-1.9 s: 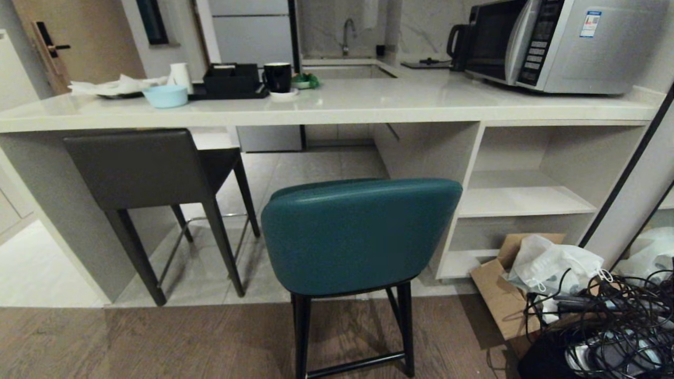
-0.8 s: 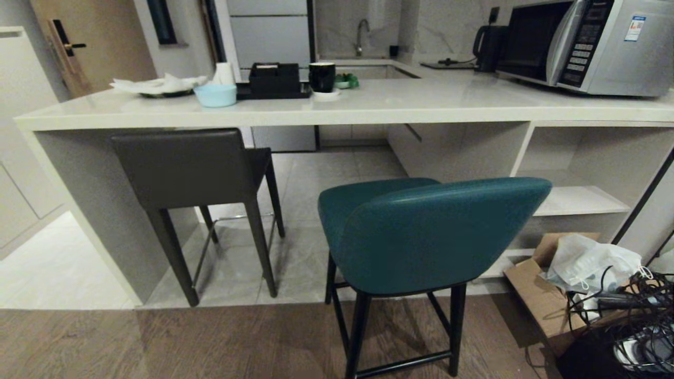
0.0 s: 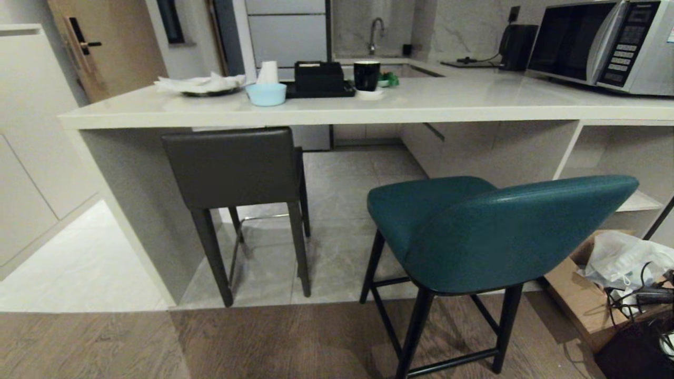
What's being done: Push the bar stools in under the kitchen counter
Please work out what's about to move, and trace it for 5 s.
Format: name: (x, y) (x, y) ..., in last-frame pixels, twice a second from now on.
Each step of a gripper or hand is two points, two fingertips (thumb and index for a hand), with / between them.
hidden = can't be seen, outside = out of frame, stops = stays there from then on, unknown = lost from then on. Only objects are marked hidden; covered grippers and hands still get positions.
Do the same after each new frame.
dark grey bar stool: (240, 192) (268, 192) (297, 191) (326, 190) (341, 190) (347, 197) (349, 213) (352, 235) (356, 260) (360, 282) (360, 282)
white paper tissue: (181, 81) (210, 81) (239, 81) (268, 81) (281, 81) (285, 83) (280, 88) (275, 94) (272, 100) (268, 105) (268, 105)

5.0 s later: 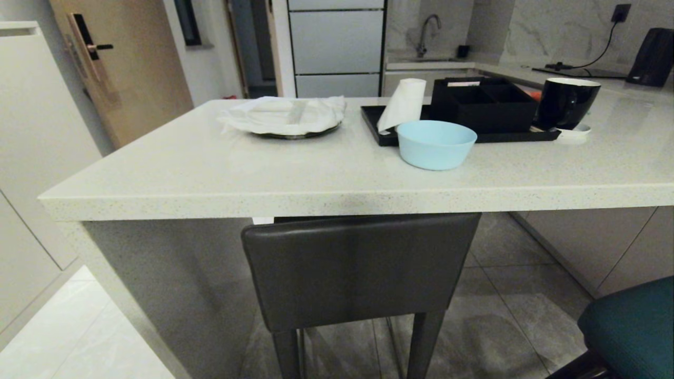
dark grey bar stool: (360, 282) (360, 282) (360, 280) (359, 266) stops
white paper tissue: (268, 105) (268, 105) (267, 103) (263, 91) stops
left gripper: outside outside outside outside outside outside outside outside outside (5, 296)/(68, 314) (137, 253)/(182, 270)

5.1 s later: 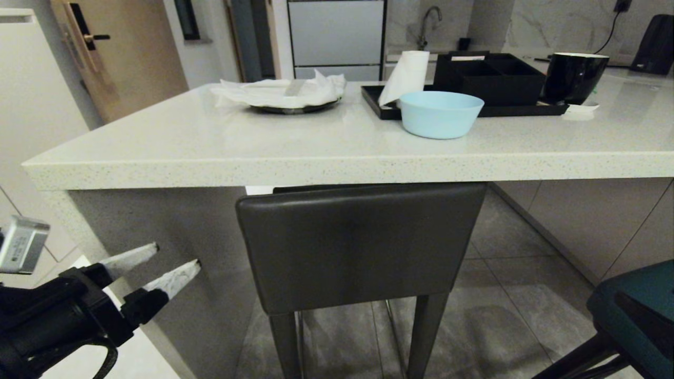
left gripper: (156, 246)/(198, 264) (195, 267)/(223, 287) (216, 254)/(238, 275) (224, 247)/(245, 267) (233, 240)/(253, 260) (222, 250)/(242, 270) (237, 250)/(254, 279) (253, 239)/(272, 266) (265, 238)/(285, 264) (273, 243)/(292, 269) (274, 243)/(293, 270)
right gripper: (670, 288)/(616, 296) (591, 259)/(548, 268) (530, 244)/(508, 265) (504, 230)/(484, 251) (477, 217)/(460, 237) (466, 215)/(449, 235) (462, 217)/(446, 237) (460, 217)/(443, 238) (450, 224)/(434, 245) (446, 228)/(429, 248) (444, 230)/(427, 249)

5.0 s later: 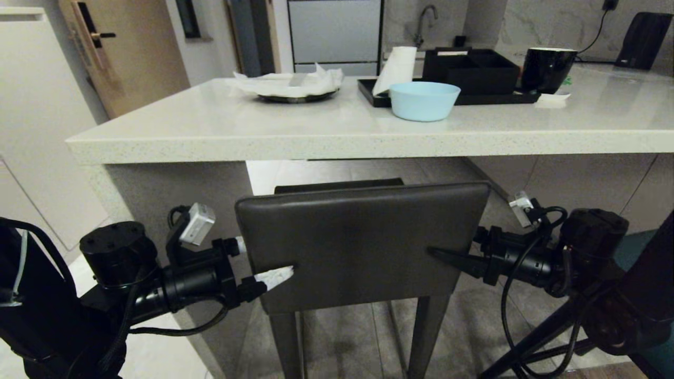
white paper tissue: (269, 78) (273, 73) (277, 69) (280, 65) (280, 65) (278, 63) (243, 34) hidden hidden hidden hidden
left gripper: (274, 243)/(293, 270) (274, 245)/(294, 271) (273, 248)/(294, 274) (273, 251)/(293, 278) (273, 251)/(293, 282) (292, 256)/(312, 297) (300, 257)/(322, 302) (258, 237)/(284, 272) (223, 234)/(253, 258) (138, 224)/(188, 235) (62, 213)/(134, 206)
right gripper: (444, 230)/(427, 249) (444, 230)/(427, 250) (446, 233)/(428, 253) (448, 235)/(430, 256) (451, 231)/(434, 252) (456, 219)/(439, 239) (451, 212)/(437, 230) (474, 213)/(451, 229) (516, 191)/(498, 205) (595, 174)/(552, 171) (673, 171)/(629, 161)
human hand: outside outside outside outside (235, 61)/(253, 57) (256, 65)/(262, 60) (214, 11)/(224, 8) outside outside outside outside

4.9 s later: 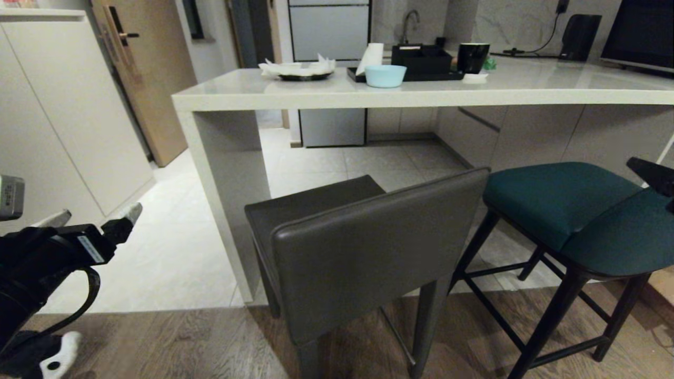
left gripper: (69, 213)/(140, 205) (19, 217)/(98, 208) outside outside outside outside outside outside outside outside outside

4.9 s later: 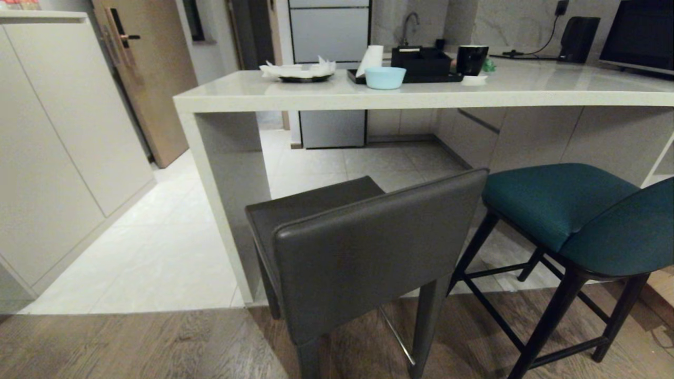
dark grey bar stool: (360, 263) (360, 263) (356, 263) (335, 264) (282, 266) (228, 268) (177, 268) (135, 268) (116, 266) (100, 262) (93, 261)

